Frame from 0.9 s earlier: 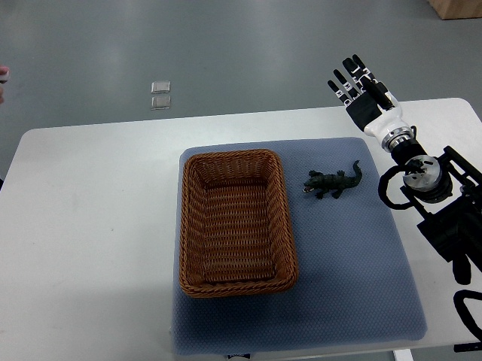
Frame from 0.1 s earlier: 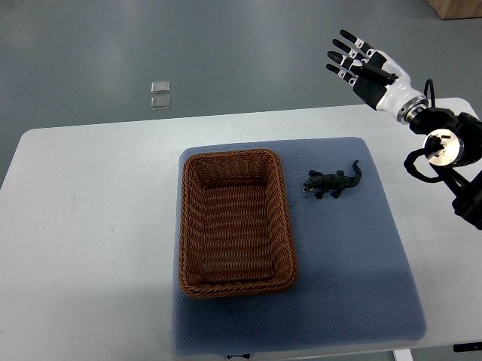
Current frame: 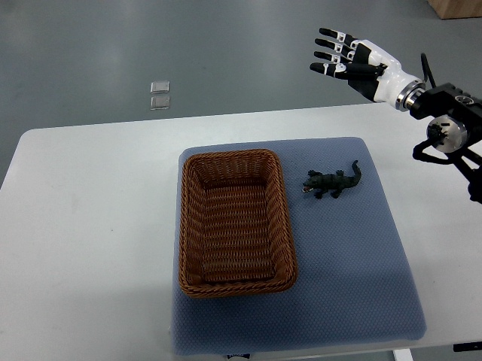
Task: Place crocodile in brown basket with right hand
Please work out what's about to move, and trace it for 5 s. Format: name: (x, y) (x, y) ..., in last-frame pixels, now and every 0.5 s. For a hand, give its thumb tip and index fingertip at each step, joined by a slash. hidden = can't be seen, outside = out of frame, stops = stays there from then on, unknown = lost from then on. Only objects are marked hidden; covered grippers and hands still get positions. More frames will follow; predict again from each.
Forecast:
dark green toy crocodile: (333, 181) (333, 181) (333, 181) (333, 181) (333, 181) (333, 182) (335, 180) (346, 149) (338, 92) (280, 88) (251, 129)
right robot hand: (383, 68)/(321, 31) (339, 134)/(312, 96) (331, 163)/(300, 131) (334, 176)/(305, 146) (338, 190)/(310, 160) (338, 195)/(313, 175) (339, 191)/(317, 174) (350, 160)/(328, 144) (346, 103)/(319, 86) (292, 100)/(261, 83) (262, 140)/(232, 123)

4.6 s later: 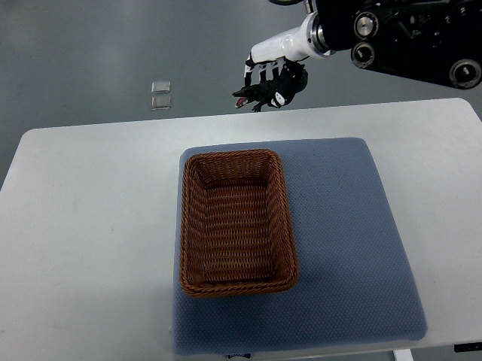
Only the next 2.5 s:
dark green toy crocodile: (266, 91) (247, 139) (228, 186) (228, 200) (232, 205) (236, 210)
right robot hand: (279, 103)/(247, 86) (258, 150)/(229, 133) (237, 197)/(210, 180) (269, 171)/(234, 148) (314, 127)/(268, 97) (359, 84)/(303, 46)

